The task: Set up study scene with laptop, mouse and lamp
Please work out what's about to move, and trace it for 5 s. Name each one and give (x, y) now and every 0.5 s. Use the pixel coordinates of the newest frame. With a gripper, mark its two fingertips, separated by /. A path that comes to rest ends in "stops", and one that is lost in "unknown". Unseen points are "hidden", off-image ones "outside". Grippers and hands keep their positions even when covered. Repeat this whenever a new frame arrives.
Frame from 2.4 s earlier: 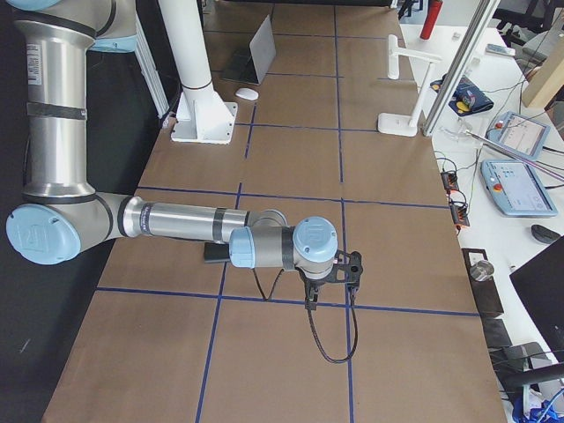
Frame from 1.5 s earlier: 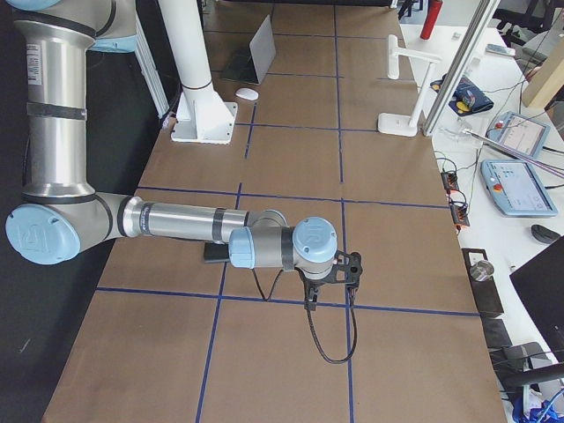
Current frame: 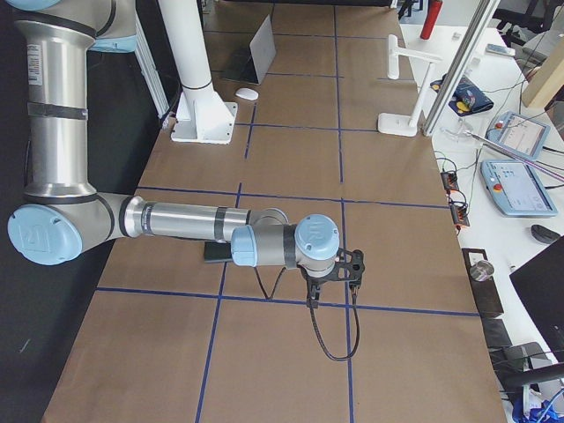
open grey laptop: (253, 58) (253, 58) (253, 58) (253, 58) (253, 58) (253, 58) (252, 58) (250, 57) (268, 53) (289, 59) (308, 67)
robot's left gripper: outside outside (271, 1)/(286, 6) (261, 19)/(277, 23) (254, 26)/(271, 30) (251, 28)/(267, 32) (250, 31)/(264, 35) (260, 31)/(262, 31) (276, 18)/(277, 18) (299, 20)/(300, 20) (322, 33)/(323, 33)
robot's right gripper: (319, 266)/(315, 298) (320, 262)/(316, 294) (325, 253)/(323, 285) (325, 255)/(322, 287) (325, 255)/(322, 286) (329, 252)/(325, 283) (331, 250)/(327, 281) stops

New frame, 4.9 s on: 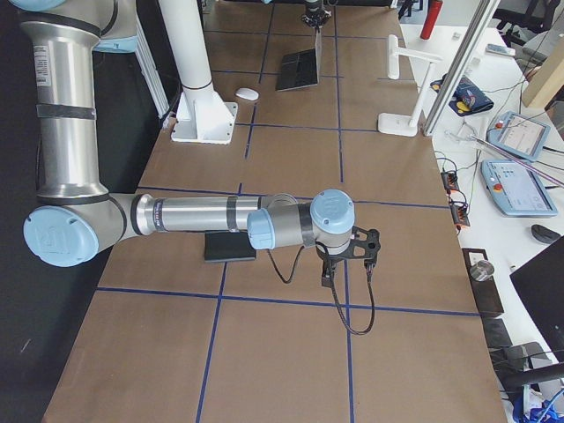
open grey laptop: (306, 63) (315, 79) (324, 96) (330, 109) (330, 117) stops
robot's left gripper: (317, 30)/(318, 30) (332, 44)/(334, 44) (341, 61)/(342, 61) (342, 79)/(344, 79) (342, 87)/(343, 87) (343, 90)/(345, 89) (334, 87)/(353, 84) (319, 62)/(339, 63) (302, 40)/(318, 45) (296, 33)/(308, 39) (294, 34)/(306, 40)
robot's right gripper: (334, 248)/(329, 279) (334, 248)/(329, 279) (334, 248)/(329, 279) (334, 248)/(329, 279) (334, 248)/(329, 279) (334, 248)/(329, 279) (334, 247)/(329, 278) (334, 245)/(330, 275) (333, 228)/(329, 257) (301, 197)/(296, 221) (266, 205)/(260, 229)

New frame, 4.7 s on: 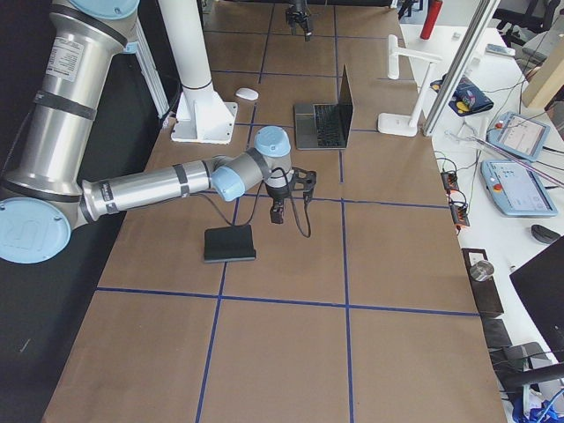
black mouse pad: (229, 243) (229, 243) (229, 243) (229, 243) (229, 243) (229, 243) (229, 242) (234, 236) (247, 220) (266, 203) (289, 185)
robot's left gripper: (295, 34)/(307, 39) (293, 35)/(305, 41) (289, 39)/(300, 46) stops
robot's right gripper: (286, 198)/(280, 222) (258, 214)/(252, 237) (242, 235)/(238, 259) (229, 242)/(226, 266) (223, 247)/(221, 270) (222, 249)/(221, 268) (223, 255)/(223, 263) (225, 254)/(225, 255) (237, 239)/(237, 239) (261, 214)/(261, 214) (287, 184)/(287, 184)

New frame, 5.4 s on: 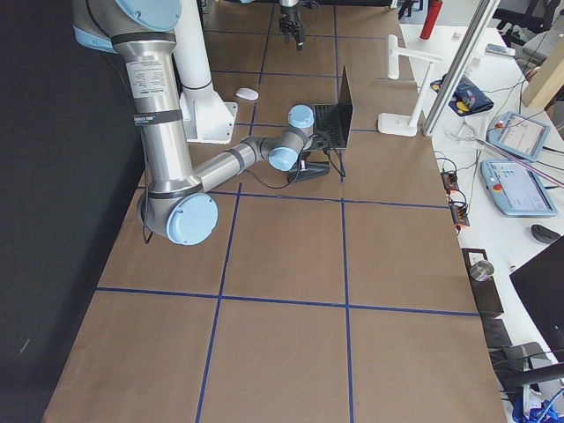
black mouse pad: (307, 170) (319, 156) (319, 157) (320, 159) (320, 161) stops
robot's left gripper: (288, 42)/(299, 49) (288, 42)/(300, 49) (288, 42)/(300, 49) (288, 41)/(300, 48) (288, 41)/(300, 48) (288, 41)/(300, 48) (288, 41)/(300, 49) (285, 45)/(295, 52) (277, 50)/(284, 60) (270, 57)/(270, 67) (256, 70)/(253, 80)
robot's right gripper: (301, 168)/(301, 168) (313, 153)/(313, 153) (316, 149)/(316, 149) (314, 159)/(314, 159) (313, 162)/(313, 162) (314, 162)/(314, 162) (314, 153)/(315, 166) (321, 151)/(322, 170) (332, 159)/(332, 179) (336, 170)/(337, 189) (334, 174)/(339, 193)

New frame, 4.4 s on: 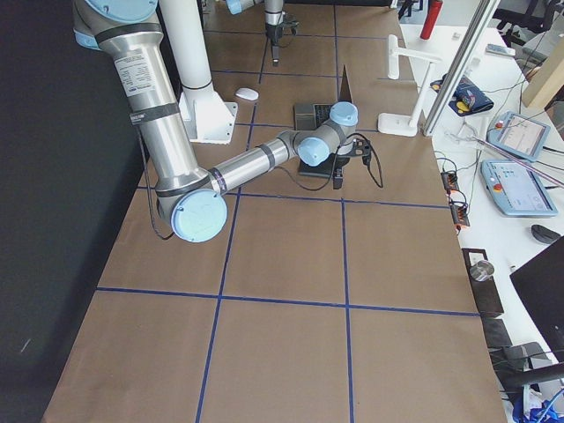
white computer mouse: (247, 93) (247, 93) (247, 93) (247, 93) (249, 91) (252, 89) (266, 99) (289, 117) (305, 130) hidden hidden
robot's left gripper: (274, 54)/(276, 64) (258, 67)/(255, 77) (251, 80)/(248, 91) (247, 88)/(244, 97) (246, 91)/(244, 98) (248, 87)/(246, 93) (266, 92)/(265, 98) (289, 111)/(289, 118) (306, 132)/(307, 139) (313, 143)/(314, 151) (314, 149)/(316, 158)
robot's right gripper: (336, 168)/(336, 188) (335, 173)/(339, 192) (332, 178)/(339, 197) (332, 178)/(339, 197) (332, 177)/(339, 197) (333, 177)/(339, 196) (329, 188)/(336, 208) (323, 217)/(333, 240) (321, 224)/(330, 250) stops

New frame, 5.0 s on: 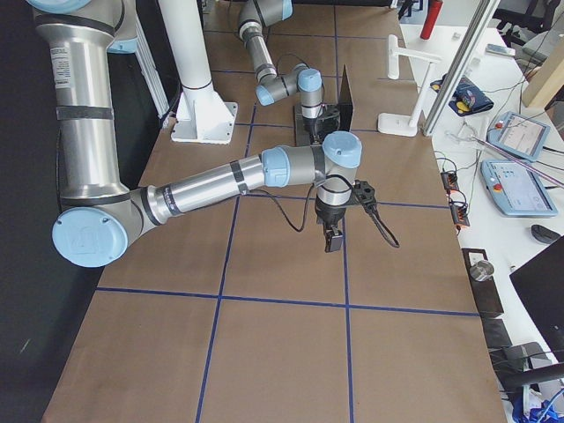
robot's left gripper: (314, 150)/(316, 158) (315, 151)/(317, 159) (315, 148)/(318, 159) (319, 143)/(323, 154) (315, 125)/(319, 134) (309, 94)/(313, 102) (304, 61)/(306, 70) (303, 28)/(302, 38) (307, 6)/(305, 16) outside outside
robot's right gripper: (320, 224)/(329, 250) (319, 226)/(327, 252) (318, 226)/(326, 252) (319, 227)/(327, 253) (319, 227)/(327, 253) (318, 228)/(326, 254) (315, 232)/(322, 258) (294, 251)/(296, 280) (274, 266)/(274, 298) (272, 272)/(271, 304) (280, 273)/(279, 305)

